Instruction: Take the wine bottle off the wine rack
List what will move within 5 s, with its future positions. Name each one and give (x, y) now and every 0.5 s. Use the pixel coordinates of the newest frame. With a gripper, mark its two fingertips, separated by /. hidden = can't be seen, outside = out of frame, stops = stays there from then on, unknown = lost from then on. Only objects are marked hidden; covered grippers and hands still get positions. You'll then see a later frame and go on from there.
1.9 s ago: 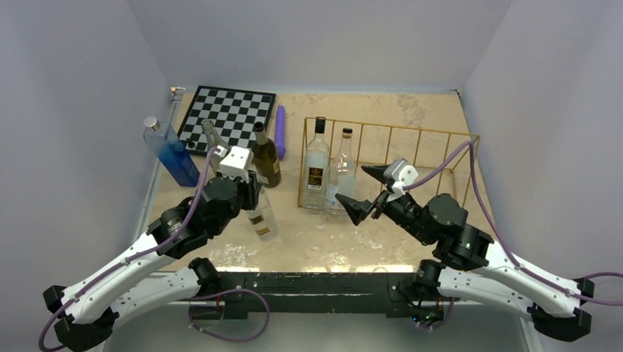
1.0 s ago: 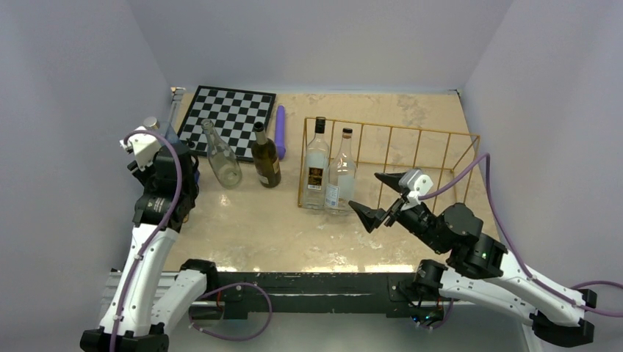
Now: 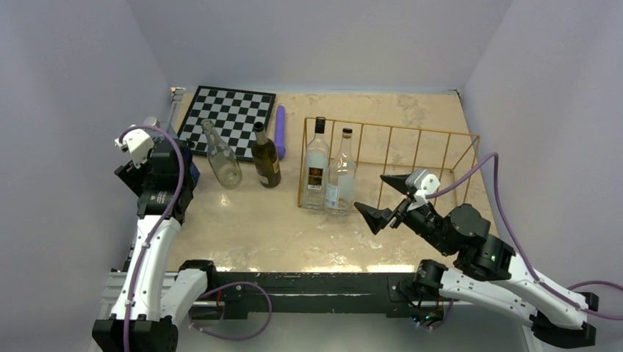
round clear bottle with pale label: (342, 177) (342, 177) (342, 177) (342, 177) (342, 177) (342, 179) (344, 183) (350, 187) (328, 195) (289, 207) (273, 208)
robot's left gripper: (130, 180)/(151, 162) (116, 168)/(144, 142) (210, 146)/(235, 148) (253, 176)/(272, 186) (244, 174)/(266, 183) (238, 172)/(261, 180) (235, 171)/(259, 179) (220, 169)/(247, 176) (193, 172)/(223, 173) (177, 175)/(207, 171) (177, 176)/(207, 172)
robot's right gripper: (354, 202)/(378, 176) (341, 189)/(369, 171) (346, 155)/(377, 144) (338, 142)/(360, 136) (338, 139)/(354, 135) (340, 139)/(348, 137) (348, 149)/(356, 146) (355, 161)/(363, 157) (326, 183)/(332, 175) (270, 188)/(274, 179) (253, 190)/(257, 182)

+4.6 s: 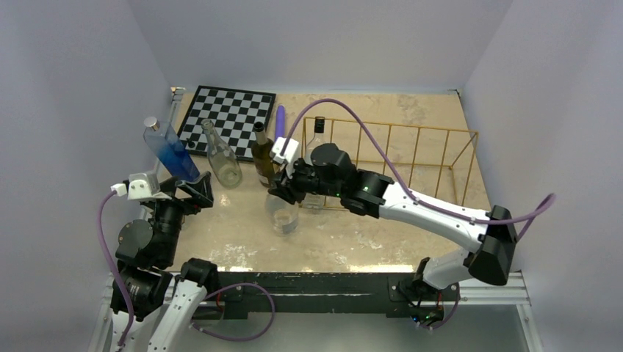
round clear bottle with pale label: (282, 209) (272, 208) (270, 207) (270, 207) (269, 207) (256, 203) (224, 203) (218, 203) stops
robot's left gripper: (177, 175)/(207, 171) (177, 176)/(207, 172) (191, 173)/(221, 174) (236, 172)/(258, 180) (256, 181)/(273, 190) (246, 178)/(255, 180) (210, 175)/(220, 175) (200, 175)/(213, 174) (182, 175)/(213, 170) (189, 175)/(219, 173) (190, 175)/(220, 174)
robot's right gripper: (269, 188)/(274, 179) (253, 190)/(257, 182) (248, 171)/(260, 151) (294, 177)/(318, 149) (308, 177)/(334, 152) (314, 177)/(340, 152) (315, 178)/(342, 153) (317, 178)/(344, 154) (318, 161)/(345, 147) (308, 131)/(329, 123) (312, 131)/(325, 128)

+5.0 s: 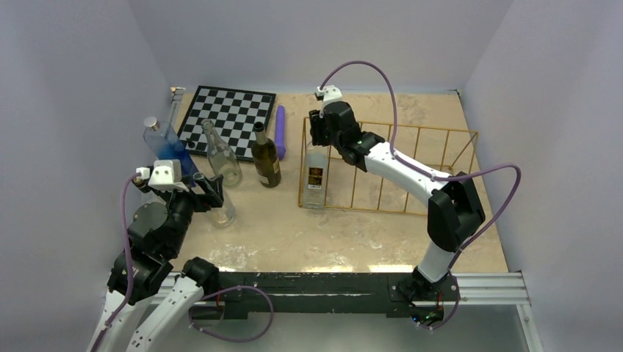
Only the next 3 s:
square clear bottle with black and gold label: (316, 167) (320, 167) (319, 167) (294, 183) (269, 203) (264, 205) (262, 206)
robot's left gripper: (190, 175)/(220, 174) (190, 175)/(220, 174) (184, 176)/(214, 174) (172, 179)/(202, 175) stops
robot's right gripper: (312, 131)/(323, 128) (316, 134)/(324, 131) (316, 143)/(324, 137) (286, 163)/(292, 155) (256, 182)/(261, 174) (247, 183)/(257, 168) (267, 168)/(290, 141)

